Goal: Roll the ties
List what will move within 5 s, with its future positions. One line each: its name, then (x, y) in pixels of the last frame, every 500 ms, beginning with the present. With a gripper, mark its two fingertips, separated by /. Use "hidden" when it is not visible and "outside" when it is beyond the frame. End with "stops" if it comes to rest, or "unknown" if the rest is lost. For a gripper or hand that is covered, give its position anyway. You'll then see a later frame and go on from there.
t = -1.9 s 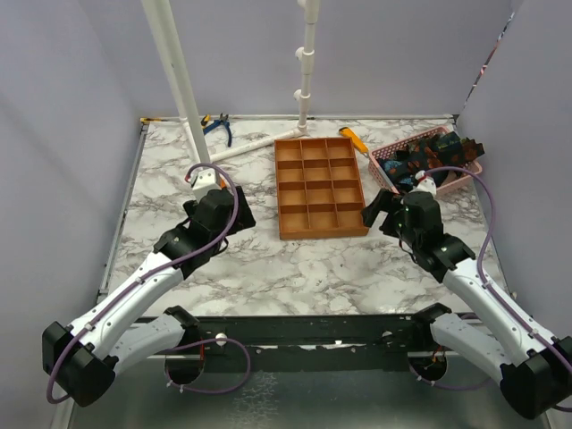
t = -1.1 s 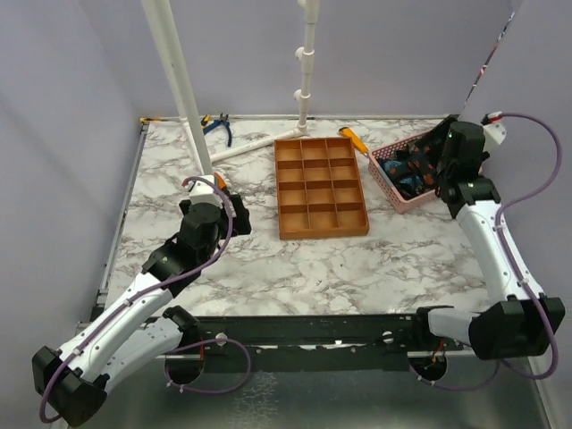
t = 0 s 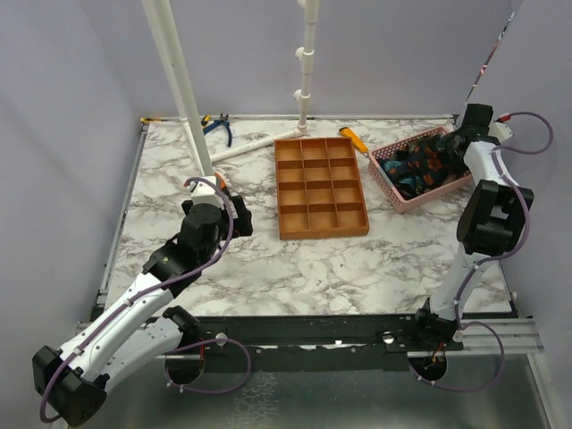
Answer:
blue tie with yellow flowers: (438, 147) (435, 136) (391, 176) (365, 229) (361, 240) (361, 240) (358, 228) (363, 215) (339, 229) (334, 238) (318, 264)
dark tie with orange flowers: (433, 160) (433, 152) (403, 166) (382, 218) (379, 231) (379, 231) (377, 227) (350, 184) (338, 221) (341, 229) (344, 239)
robot's left gripper: (217, 214)/(249, 212) (217, 214)/(249, 212) (216, 213)/(248, 211) (213, 212)/(245, 209) (218, 214)/(250, 212) (221, 214)/(252, 213) (221, 214)/(252, 213) (226, 211)/(256, 212) (292, 238)/(309, 253) (304, 249)/(330, 268) (309, 255)/(309, 255)
robot's right gripper: (450, 148)/(460, 164) (454, 137)/(454, 137) (412, 122)/(412, 122) (389, 191)/(416, 196) (340, 205)/(369, 204) (353, 210)/(379, 206) (372, 185)/(372, 185) (358, 188)/(358, 188) (350, 188)/(350, 188) (355, 188)/(355, 188) (348, 195)/(368, 200)

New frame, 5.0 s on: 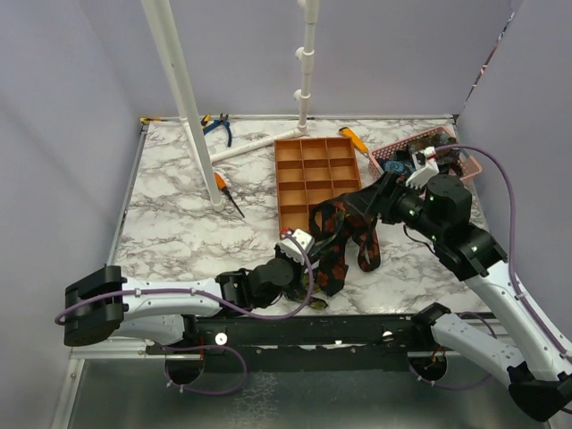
blue tie with yellow flowers: (318, 264) (295, 259) (286, 267) (282, 272) (283, 272) stops
dark tie with orange flowers: (344, 240) (337, 250) (328, 253) (322, 256) (339, 233) (387, 175) (360, 156) (395, 170) (440, 172) (455, 155) (452, 163)
robot's left gripper: (310, 255)/(310, 255) (270, 235)/(270, 235) (231, 244)/(231, 244) (216, 249)/(245, 246) (222, 253)/(251, 250) (211, 235)/(240, 230) (157, 213)/(183, 202) (159, 214)/(188, 203) (224, 221)/(256, 221) (232, 231)/(261, 231) (233, 231)/(264, 232)
robot's right gripper: (348, 195)/(368, 200) (359, 217)/(382, 224) (339, 240)/(364, 246) (316, 267)/(340, 268) (342, 266)/(342, 266) (416, 144)/(416, 144) (344, 95)/(344, 95) (449, 105)/(449, 105) (527, 172)/(527, 172) (512, 146)/(512, 146) (480, 81)/(507, 107)

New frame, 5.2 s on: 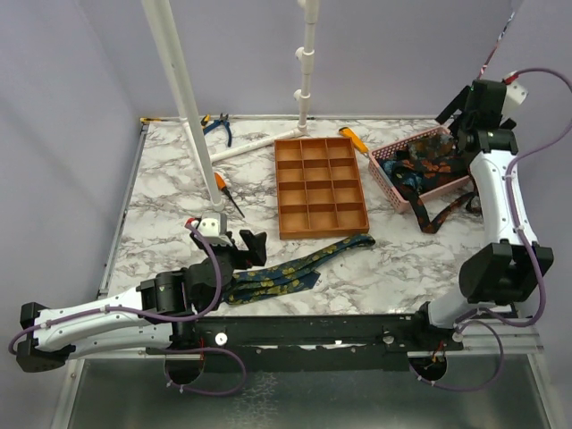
blue tie with yellow flowers: (286, 274) (286, 274) (286, 274) (287, 274) (297, 269) (330, 233) (372, 216) (370, 213) (368, 211) (364, 214) (344, 203)
robot's left gripper: (233, 232)/(264, 233) (235, 243)/(267, 243) (236, 260)/(266, 257) (238, 259)/(268, 258) (237, 246)/(269, 245) (255, 205)/(292, 213) (311, 186)/(347, 209) (351, 165)/(385, 198) (352, 154)/(390, 174) (364, 159)/(364, 159) (339, 142)/(339, 142)
robot's right gripper: (448, 117)/(475, 139) (331, 227)/(355, 228) (339, 242)/(364, 256) (342, 238)/(359, 254) (354, 225)/(354, 225) (378, 169)/(378, 169) (382, 140)/(382, 140) (375, 143)/(375, 143) (381, 138)/(381, 138) (376, 139)/(383, 140) (412, 168)/(438, 164)

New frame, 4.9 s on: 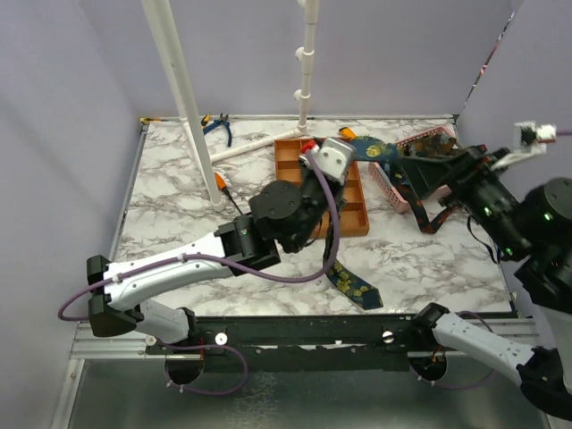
blue tie with yellow flowers: (347, 213) (329, 134) (384, 104) (400, 102) (374, 97) (384, 100) (383, 99) (383, 98) (387, 101) (390, 107) (383, 106)
robot's left gripper: (348, 151)/(348, 151) (337, 82)/(337, 82) (396, 35)/(396, 35) (407, 29)/(407, 29) (378, 15)/(378, 15) (387, 20)/(387, 20) (383, 13)/(383, 13) (386, 14)/(386, 14) (388, 13)/(388, 13) (402, 36)/(402, 36) (391, 26)/(391, 26)
robot's right gripper: (400, 156)/(427, 155) (371, 202)/(386, 192) (342, 199)/(335, 186) (358, 165)/(351, 168) (374, 166)/(366, 172) (383, 164)/(367, 171) (383, 153)/(360, 167) (384, 141)/(359, 159) (380, 141)/(354, 159) (390, 135)/(364, 154) (388, 133)/(363, 153)

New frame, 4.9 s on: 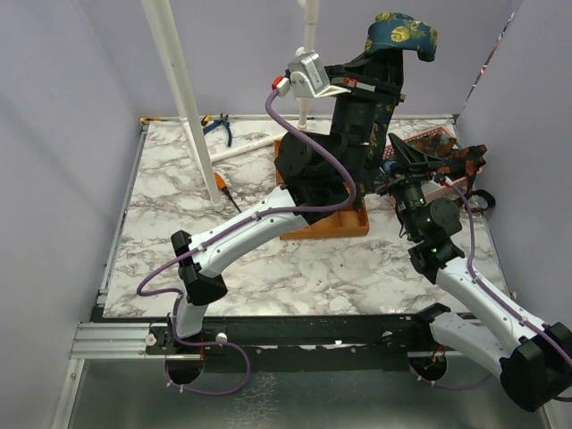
blue tie with yellow flowers: (384, 104) (379, 116) (361, 178) (350, 232) (363, 250) (377, 269) (377, 269) (372, 271) (342, 254) (335, 253) (338, 248)
robot's left gripper: (393, 26)/(393, 26) (383, 49)/(383, 49) (273, 133)/(285, 133) (214, 235)/(235, 228) (225, 256)/(247, 246) (282, 267)/(305, 264) (309, 263)/(321, 261) (304, 267)/(304, 267) (257, 260)/(257, 260) (241, 266)/(241, 266) (240, 265)/(240, 265)
robot's right gripper: (389, 134)/(364, 154) (376, 137)/(369, 144) (420, 117)/(420, 117) (401, 207)/(401, 207) (396, 234)/(396, 234) (396, 234)/(396, 234) (395, 235)/(395, 235) (394, 234)/(394, 234) (384, 228)/(401, 240) (383, 240)/(398, 261) (404, 231)/(415, 257)

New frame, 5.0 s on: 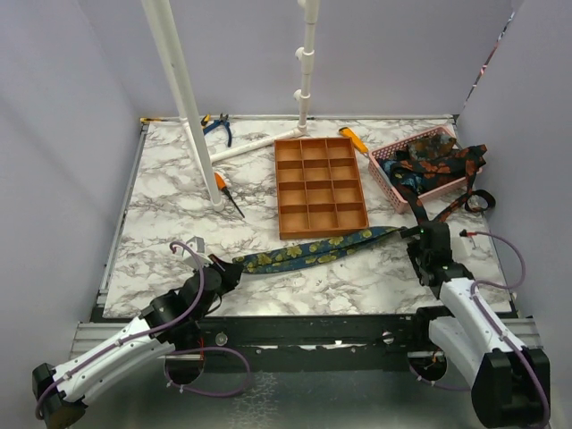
blue tie with yellow flowers: (338, 248) (343, 249) (349, 250) (356, 256) (357, 257) stops
robot's left gripper: (240, 265)/(240, 265) (240, 265)/(240, 265) (240, 269)/(240, 269) (241, 264)/(241, 264) (239, 265)/(240, 265) (229, 269)/(241, 260) (225, 259)/(239, 251) (238, 267)/(247, 261) (223, 265)/(235, 255) stops
robot's right gripper: (405, 231)/(416, 257) (410, 210)/(421, 233) (396, 233)/(401, 252) (405, 245)/(410, 260) (398, 234)/(401, 238) (392, 254)/(393, 256) (324, 240)/(329, 240) (273, 250)/(284, 245) (276, 262)/(282, 259) (279, 263)/(279, 263) (279, 266)/(279, 266)

